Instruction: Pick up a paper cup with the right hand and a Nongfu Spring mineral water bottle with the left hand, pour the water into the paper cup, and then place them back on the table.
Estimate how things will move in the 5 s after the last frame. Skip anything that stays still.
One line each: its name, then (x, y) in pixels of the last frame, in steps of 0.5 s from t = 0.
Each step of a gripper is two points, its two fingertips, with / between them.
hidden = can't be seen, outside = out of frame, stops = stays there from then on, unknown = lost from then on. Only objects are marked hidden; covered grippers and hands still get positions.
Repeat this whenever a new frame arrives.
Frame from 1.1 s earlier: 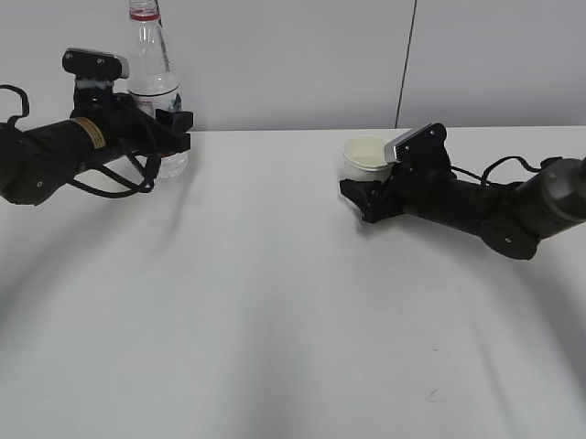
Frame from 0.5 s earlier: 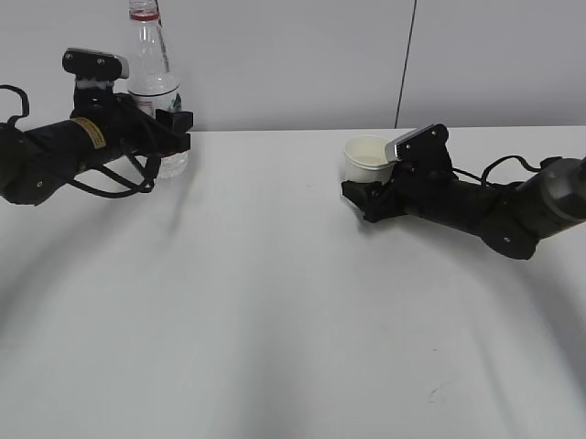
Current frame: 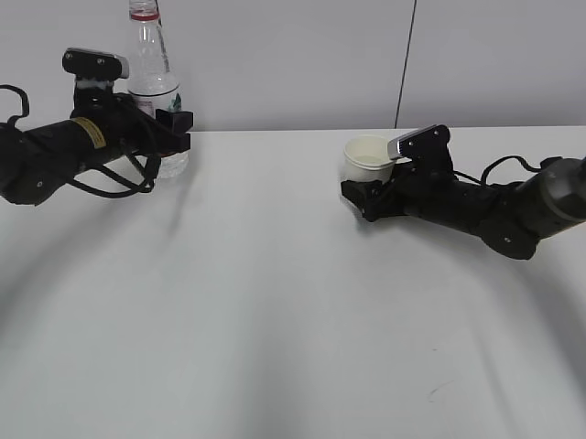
clear water bottle with red label: (155, 100) (155, 100) (155, 100) (154, 100) (154, 100) (159, 110) (168, 128) (177, 134) stops
robot's left gripper: (164, 111)/(187, 117) (164, 111)/(187, 117) (164, 111)/(187, 117) (164, 111)/(187, 117) (164, 111)/(187, 117) (165, 112)/(188, 116) (176, 131)/(198, 136) (182, 142)/(209, 151) (172, 158)/(204, 168) (121, 156)/(160, 165) (14, 97)/(72, 114)
robot's right gripper: (352, 188)/(381, 175) (352, 193)/(381, 179) (355, 193)/(385, 179) (372, 199)/(403, 186) (387, 192)/(421, 178) (433, 153)/(474, 140) (439, 148)/(481, 134) (436, 152)/(478, 137) (436, 154)/(477, 138) (443, 165)/(485, 150) (475, 201)/(527, 177)

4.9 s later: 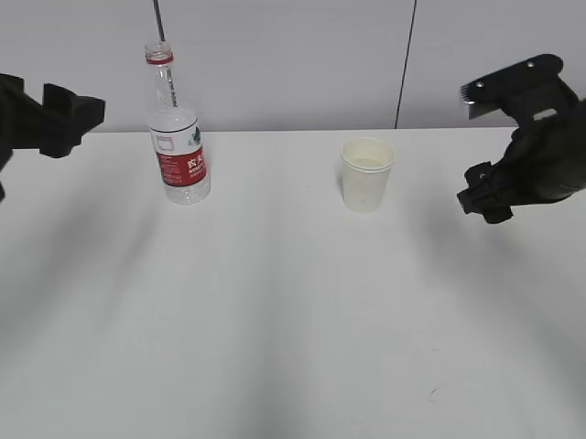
robot's left gripper: (28, 89)/(83, 104) outside outside stops
robot's right gripper: (477, 200)/(528, 179) (478, 181)/(533, 158) outside outside outside outside outside outside outside stops

